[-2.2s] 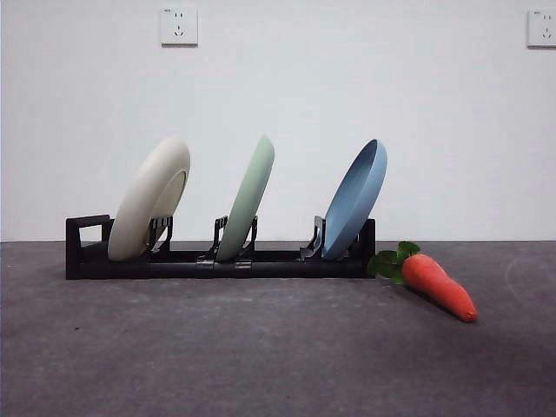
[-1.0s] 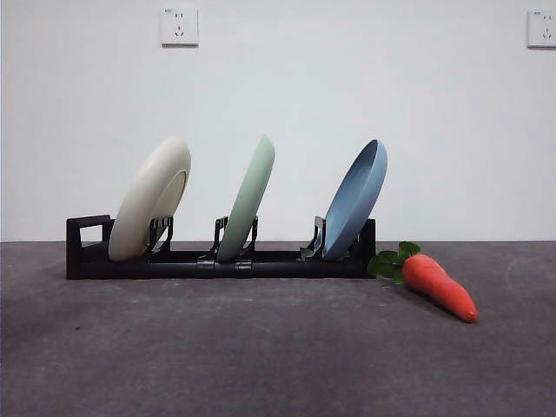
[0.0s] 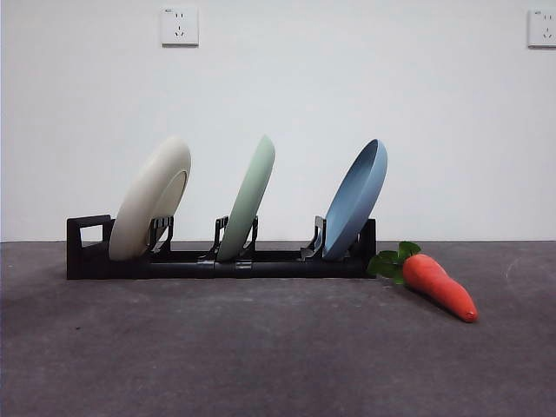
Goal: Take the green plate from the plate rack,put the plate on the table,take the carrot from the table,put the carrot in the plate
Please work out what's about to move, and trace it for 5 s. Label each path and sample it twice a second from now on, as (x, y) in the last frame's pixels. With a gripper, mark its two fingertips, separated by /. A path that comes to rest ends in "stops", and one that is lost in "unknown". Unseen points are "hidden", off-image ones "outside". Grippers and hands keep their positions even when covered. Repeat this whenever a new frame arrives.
green plate: (246, 198) (246, 198) (246, 198) (249, 191) (253, 181) (237, 56) (212, 57) (231, 270) (237, 301) (238, 309) (238, 309)
left gripper: outside (213, 43)/(265, 14) (231, 134)/(283, 122) (250, 158)/(285, 155) (268, 144)/(279, 146) outside (245, 23)/(252, 26) (248, 266)/(256, 281) (272, 226)/(293, 244) (296, 126)/(331, 137) outside
right gripper: outside outside outside outside outside outside outside outside outside (480, 10)/(542, 84) (406, 207)/(474, 226)

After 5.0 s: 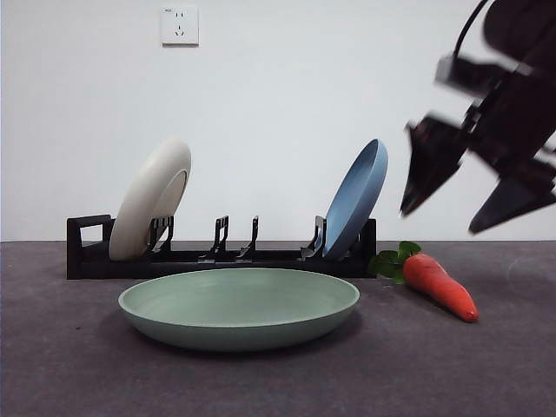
orange carrot with green leaves: (426, 281) (426, 280) (388, 233) (275, 218) (240, 287) stops
right gripper: (402, 215)/(471, 232) (406, 285)/(453, 284) (362, 242)/(401, 232) (251, 230)/(294, 220) (214, 294)/(271, 290) (308, 123)/(389, 165) outside outside outside outside outside

